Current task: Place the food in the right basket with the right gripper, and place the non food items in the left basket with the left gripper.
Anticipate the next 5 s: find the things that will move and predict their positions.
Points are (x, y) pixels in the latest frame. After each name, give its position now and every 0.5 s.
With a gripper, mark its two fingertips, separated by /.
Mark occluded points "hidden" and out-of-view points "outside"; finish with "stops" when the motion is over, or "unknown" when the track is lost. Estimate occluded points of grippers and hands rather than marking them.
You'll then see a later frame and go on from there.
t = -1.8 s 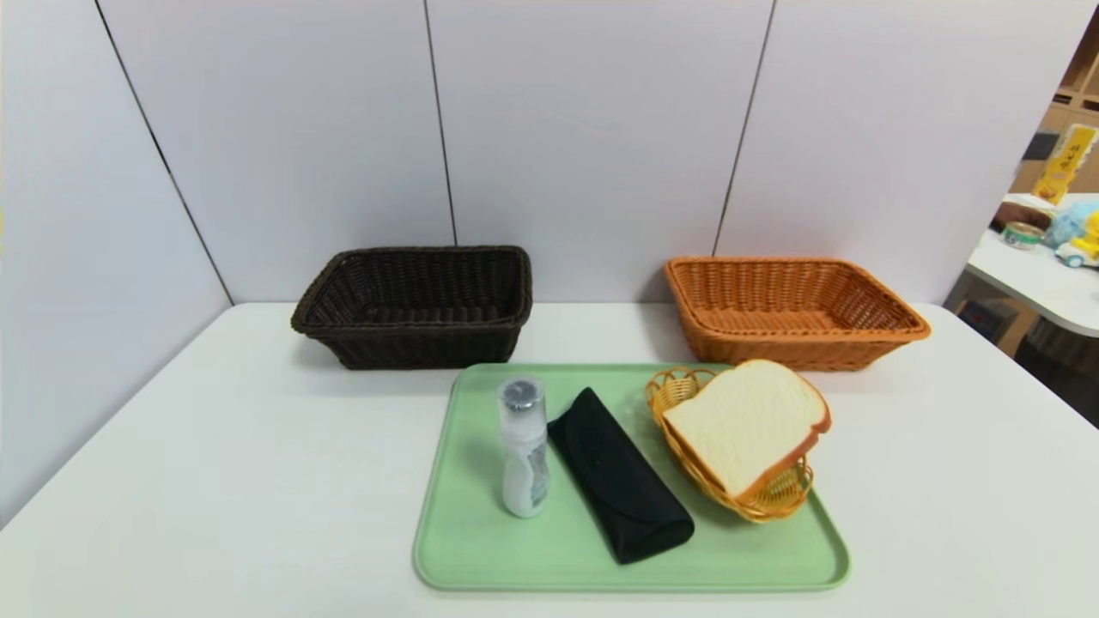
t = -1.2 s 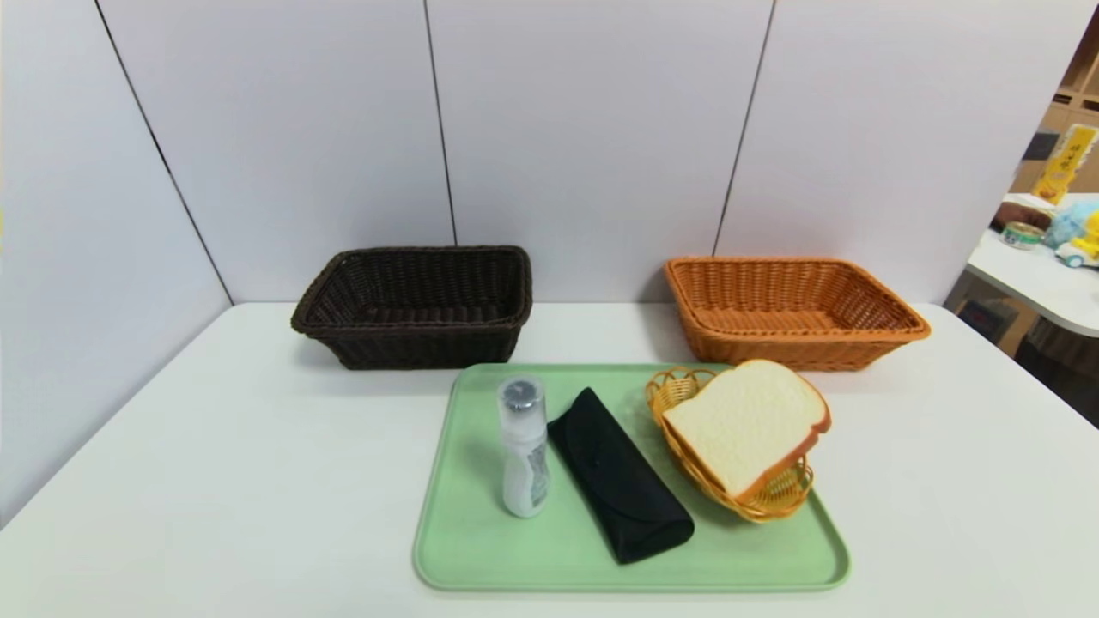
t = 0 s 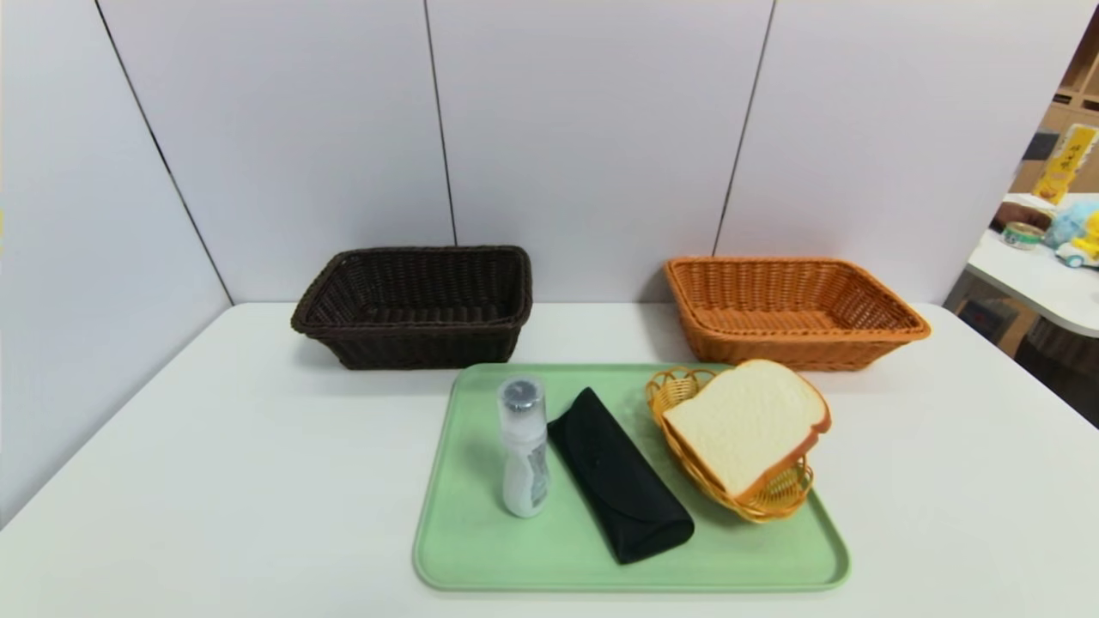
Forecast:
robot's left gripper: outside outside outside outside (22, 497)/(141, 514) (159, 438)/(248, 451) (279, 424)/(349, 452) (371, 413)/(433, 460) (385, 396)/(445, 444) (432, 411)/(471, 487) (477, 394)/(515, 468)
robot's right gripper: outside outside outside (926, 523)/outside (1032, 506)/outside (954, 437)/(1035, 445) (902, 452)/(970, 436) (890, 439)/(955, 417) (886, 447)/(951, 426) (889, 448)/(953, 427) (894, 455)/(959, 433)

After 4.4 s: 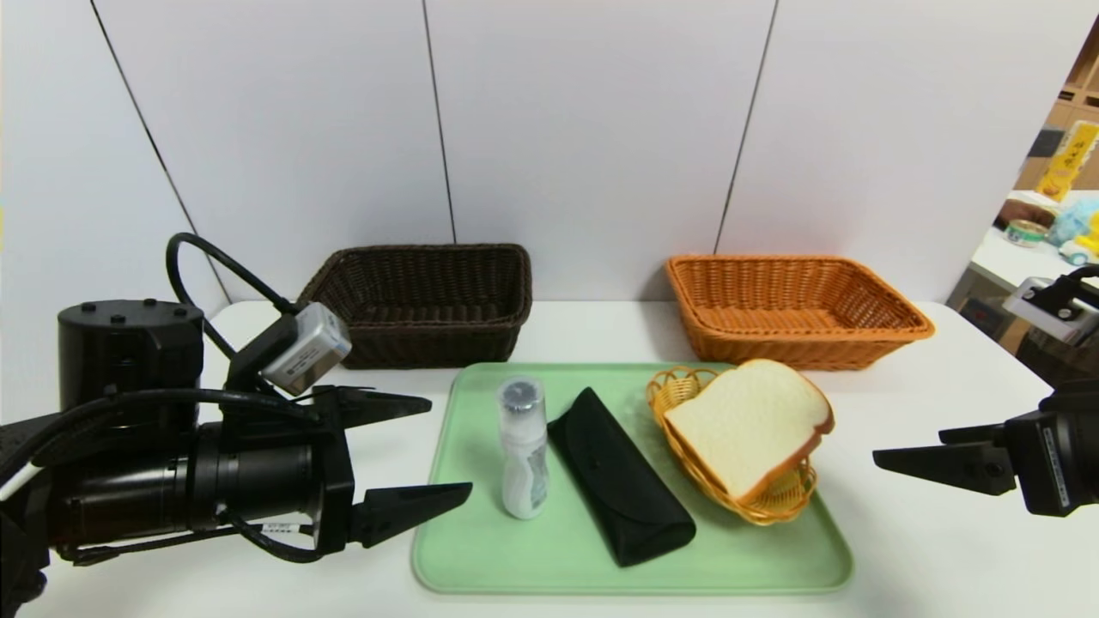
white bottle with clear cap: (524, 450) (524, 450) (524, 450) (524, 450) (524, 450) (519, 427) (513, 395) (477, 337) (422, 262) (394, 234) (398, 250)
robot's left gripper: (422, 408)/(465, 481) (464, 391)/(503, 464) (517, 397)/(556, 476) (531, 398)/(570, 475) (540, 409)/(565, 458) (549, 423)/(564, 451) (543, 391)/(559, 418) (503, 294)/(520, 312) (432, 213)/(450, 222) (400, 212)/(417, 218) (408, 237)/(424, 242)
robot's right gripper: (888, 448)/(952, 427) (893, 454)/(957, 432) (896, 458)/(961, 436) (899, 461)/(965, 438) stops

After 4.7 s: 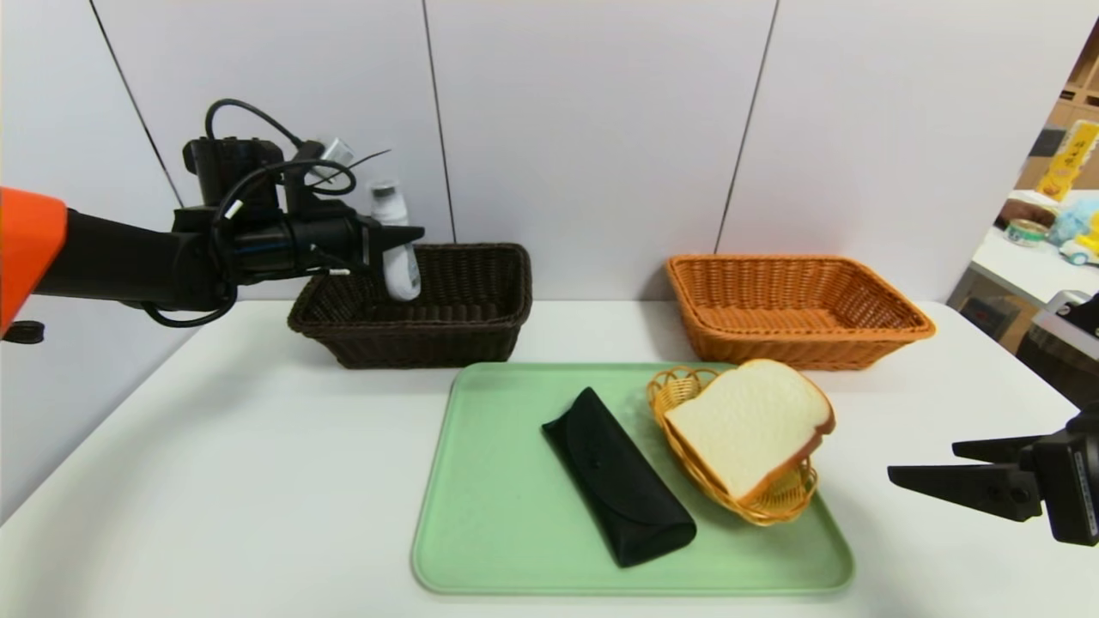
white bottle with clear cap: (395, 242) (399, 254) (403, 265) (405, 273) stops
robot's left gripper: (403, 223)/(419, 229) (409, 245)/(424, 250) (413, 257)/(428, 262) stops

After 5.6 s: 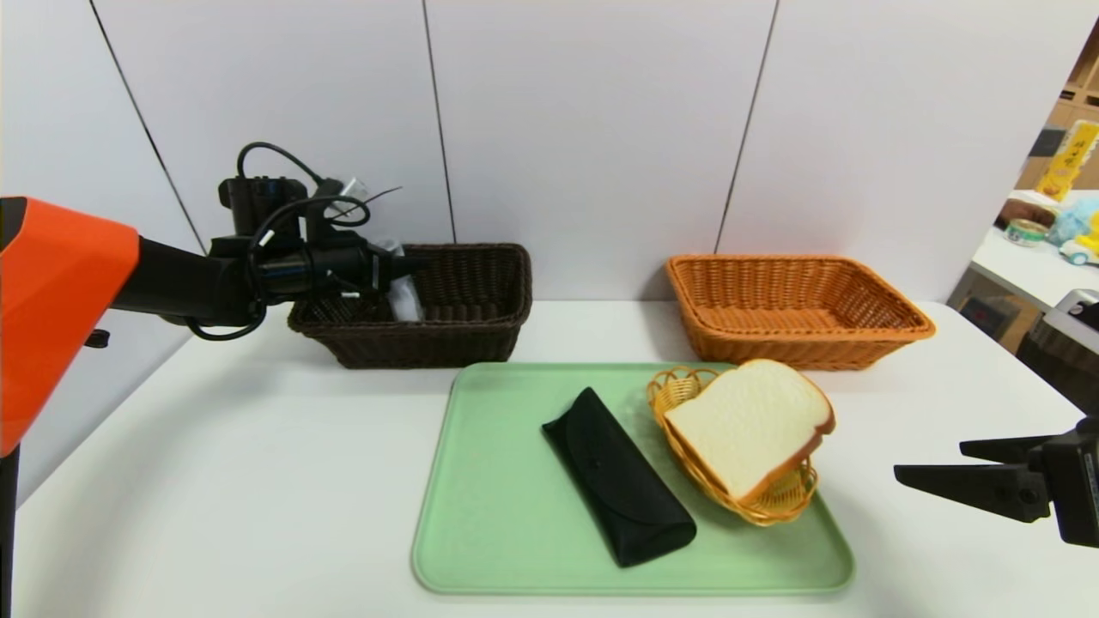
robot's left gripper: (404, 251)/(428, 260) (396, 245)/(432, 258) (375, 230)/(420, 242) (336, 211)/(389, 227) (342, 282)/(398, 309) (404, 370)/(471, 423) (481, 415)/(566, 472) (510, 422)/(606, 455) (535, 438)/(634, 464) (545, 438)/(644, 454) (542, 440)/(640, 449)
robot's right gripper: (912, 465)/(976, 439) (913, 468)/(977, 442) (920, 470)/(983, 443) (931, 491)/(996, 462) (945, 490)/(1013, 463) (950, 503)/(1020, 479) (948, 471)/(1019, 448) (942, 459)/(1011, 435) (936, 469)/(1005, 446) (929, 479)/(998, 457) (929, 475)/(998, 453)

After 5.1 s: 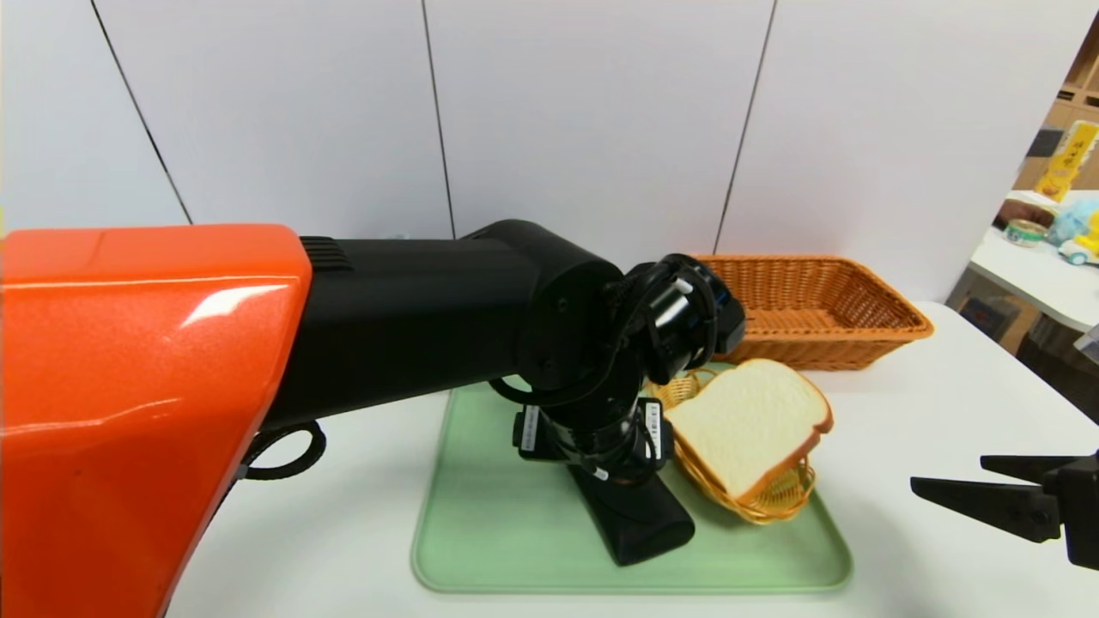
robot's left gripper: (544, 438)/(641, 446) (543, 427)/(637, 436) (556, 434)/(650, 444) (552, 438)/(645, 450) (547, 437)/(640, 443) (551, 442)/(645, 446) (557, 445)/(649, 448) (556, 454)/(646, 457) stops

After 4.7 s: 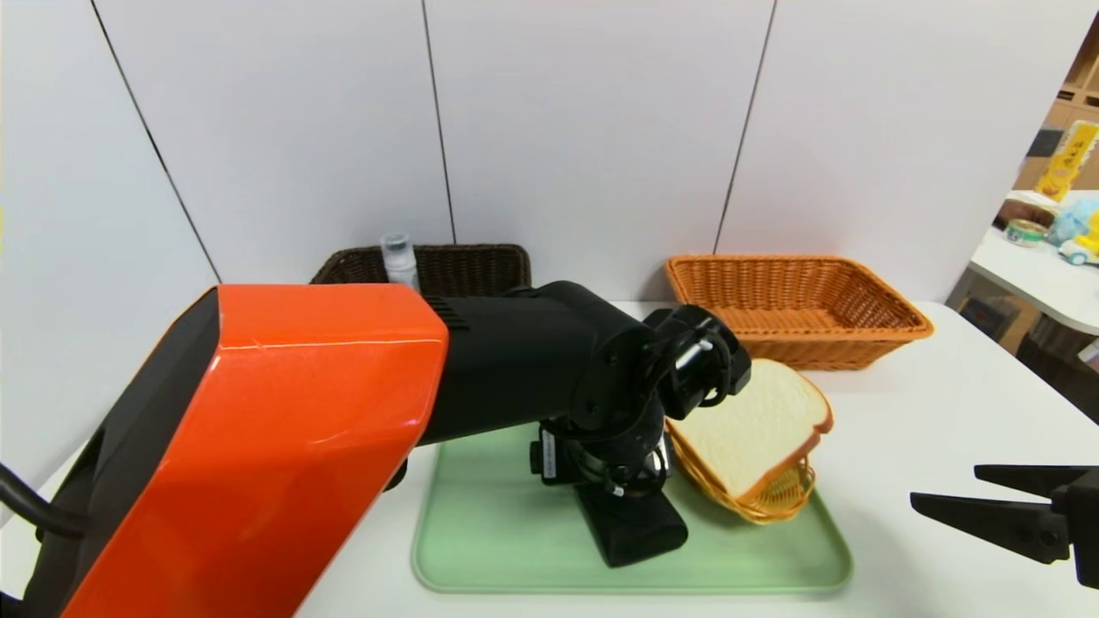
black glasses case: (615, 481) (615, 481) (605, 465) (593, 446) (580, 427) (512, 334) (456, 258) (436, 232) (432, 236) (432, 257) (439, 276)
robot's left gripper: (553, 457)/(641, 452) (553, 457)/(640, 452) (559, 456)/(632, 453) (576, 448)/(613, 448) (553, 396)/(579, 395) (492, 313)/(519, 310) (412, 220)/(437, 223) (437, 204)/(456, 216) (430, 216)/(443, 230) (434, 239)/(443, 253) (445, 257)/(454, 270)
robot's right gripper: (930, 493)/(992, 465) (929, 493)/(992, 464) (930, 492)/(992, 463) (930, 491)/(992, 462) (932, 491)/(994, 462) (937, 489)/(999, 459) (941, 494)/(1003, 463) (953, 507)/(1016, 474) stops

